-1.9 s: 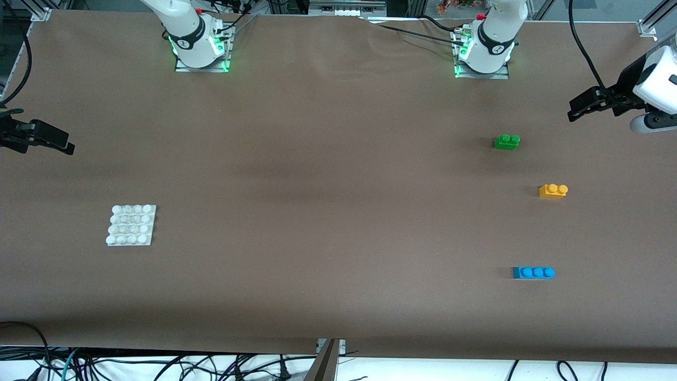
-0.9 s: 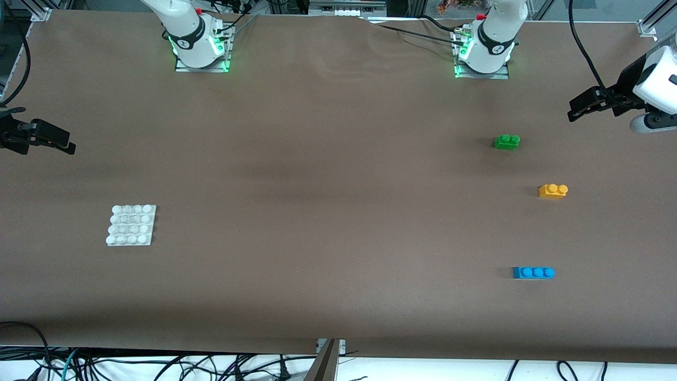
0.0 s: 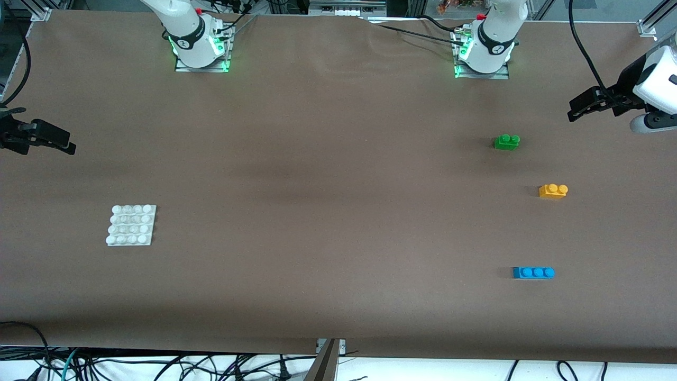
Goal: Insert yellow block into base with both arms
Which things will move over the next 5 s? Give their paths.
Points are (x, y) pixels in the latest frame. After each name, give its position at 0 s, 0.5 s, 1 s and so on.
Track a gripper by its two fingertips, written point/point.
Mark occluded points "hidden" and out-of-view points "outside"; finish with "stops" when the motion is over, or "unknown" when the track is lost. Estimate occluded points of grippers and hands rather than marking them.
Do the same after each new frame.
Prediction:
robot's right gripper: (29, 150)/(72, 150) (28, 150)/(71, 150) (28, 155)/(71, 155) (29, 158)/(72, 158) (29, 158)/(72, 158) (26, 158)/(70, 158) (59, 188)/(97, 189) (89, 215)/(121, 217) (103, 221)/(134, 222) (105, 225)/(135, 226) (109, 224)/(138, 224)

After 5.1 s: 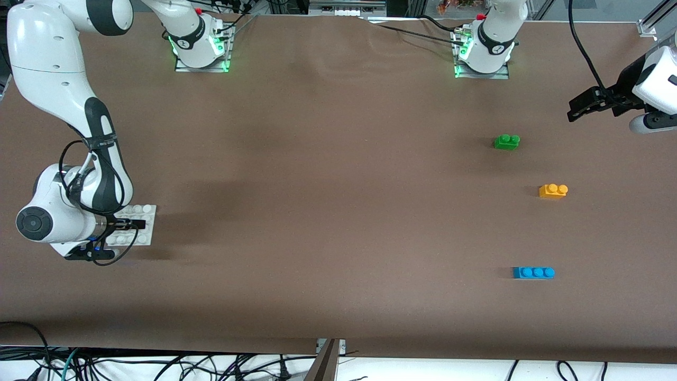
white studded base: (131, 225) (138, 227) (163, 228) (200, 228) (235, 226) (265, 220) (294, 211) (323, 201) (342, 190) (351, 187) (355, 187)
robot's right gripper: (109, 224)/(138, 225) (111, 225)/(140, 225) (142, 234)/(171, 231) (178, 235)/(207, 232) (215, 229)/(243, 228) (251, 220)/(279, 219) (281, 209)/(308, 210) (308, 198)/(334, 201) (327, 187)/(354, 188) (337, 185)/(364, 185) (342, 185)/(370, 185)

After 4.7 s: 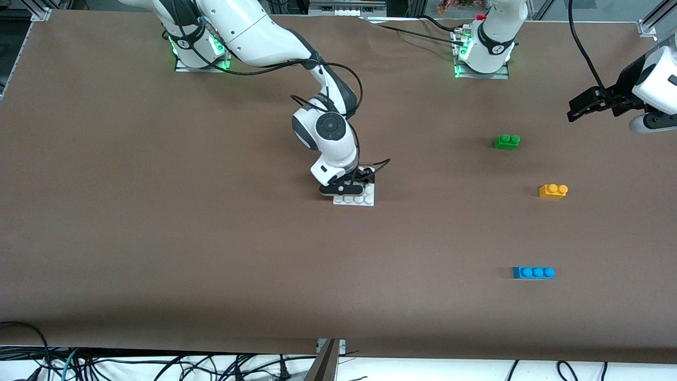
robot's left gripper: (571, 117)/(612, 112) (571, 117)/(612, 112) (570, 117)/(612, 112) (571, 117)/(612, 112) (570, 117)/(612, 112) (571, 118)/(612, 112) (571, 118)/(612, 112) (570, 118)/(612, 112) (562, 139)/(599, 135) (569, 186)/(600, 184) (557, 182)/(587, 181)
robot's right gripper: (338, 185)/(364, 186) (345, 183)/(374, 183) (281, 209)/(316, 205) (158, 210)/(198, 208) (41, 166)/(84, 170) outside/(49, 144) outside/(41, 136) outside/(48, 136) (3, 136)/(51, 137) (8, 139)/(56, 138) (9, 139)/(57, 138)

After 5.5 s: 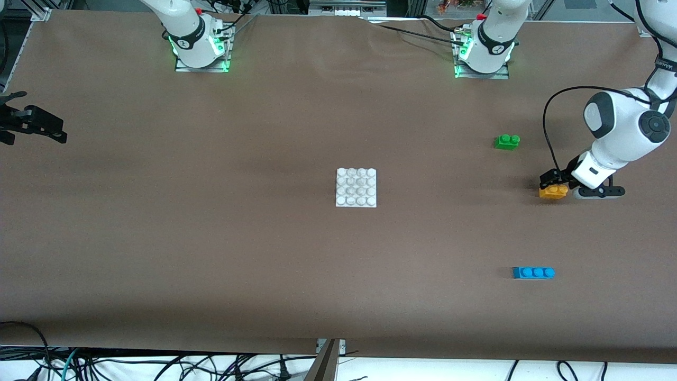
yellow block: (553, 192) (553, 192) (553, 192) (556, 193) (558, 196) (554, 204) (543, 207) (527, 207) (514, 206) (494, 204) (460, 195)
robot's left gripper: (543, 186)/(569, 186) (540, 187)/(567, 188) (542, 188)/(566, 189) (548, 190)/(566, 190) (552, 192)/(570, 192) (546, 200)/(565, 202) (537, 203)/(557, 205) (524, 202)/(543, 204) (505, 201)/(525, 203) (494, 201)/(514, 203) (450, 191)/(471, 194)

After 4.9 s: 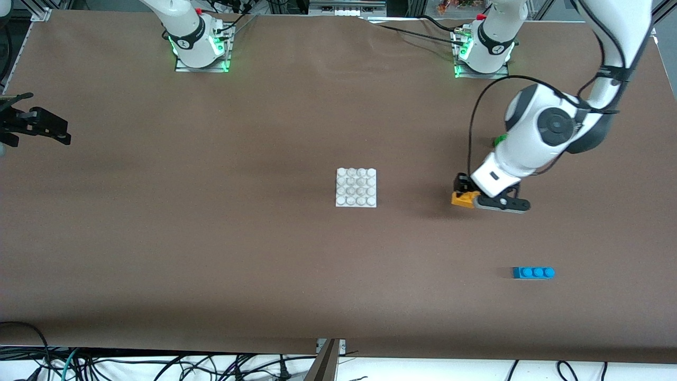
yellow block: (465, 198) (419, 176) (386, 168) hidden hidden hidden hidden hidden hidden hidden hidden
robot's left gripper: (457, 193)/(477, 196) (410, 172)/(430, 173) (374, 160)/(394, 160) (356, 172)/(375, 171) (352, 172)/(371, 170) (350, 172)/(369, 171) (347, 174)/(366, 172) (347, 175)/(365, 174) (347, 176)/(365, 175) (345, 177)/(368, 175) (345, 180)/(375, 175)

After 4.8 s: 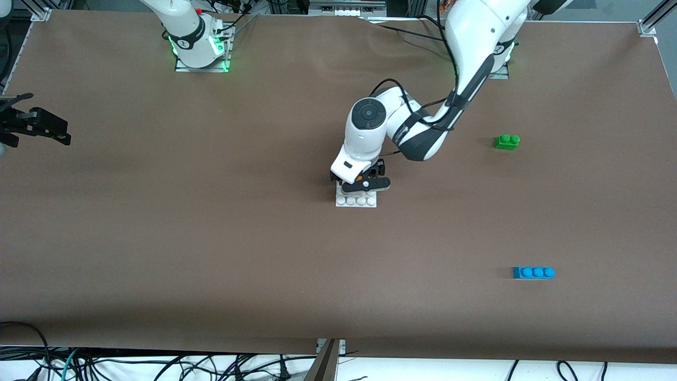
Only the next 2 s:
robot's left gripper: (341, 180)/(369, 177) (373, 171)/(406, 166) (467, 133)/(508, 129) (554, 124)/(597, 121) (556, 125)/(595, 123)

